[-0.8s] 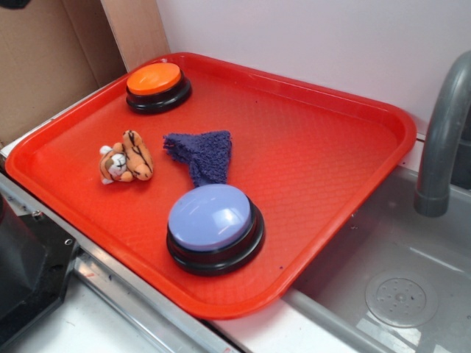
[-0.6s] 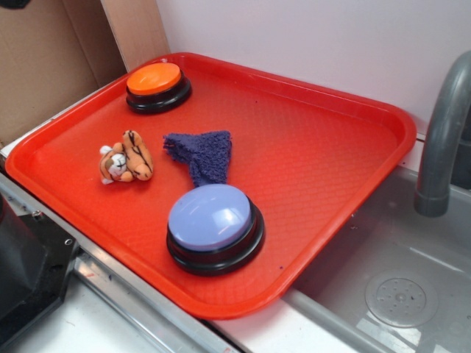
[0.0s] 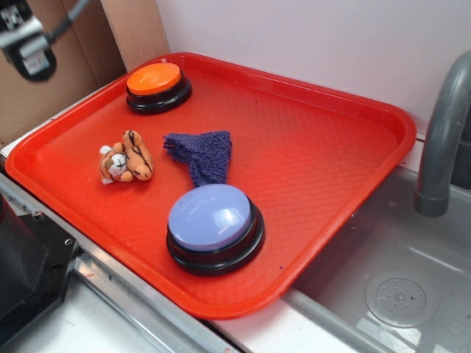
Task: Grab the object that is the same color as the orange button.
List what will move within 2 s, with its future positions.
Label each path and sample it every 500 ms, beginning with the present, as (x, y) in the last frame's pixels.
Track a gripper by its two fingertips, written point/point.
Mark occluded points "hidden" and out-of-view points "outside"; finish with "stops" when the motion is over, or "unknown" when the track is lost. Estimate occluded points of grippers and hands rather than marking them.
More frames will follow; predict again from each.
orange plush tiger: (127, 160) (127, 160) (128, 161) (128, 149) (118, 84)
robot's right gripper: (22, 45)/(48, 68) (80, 116)/(100, 150) (114, 158)/(132, 187) (116, 166)/(132, 184) (99, 123)/(126, 133)

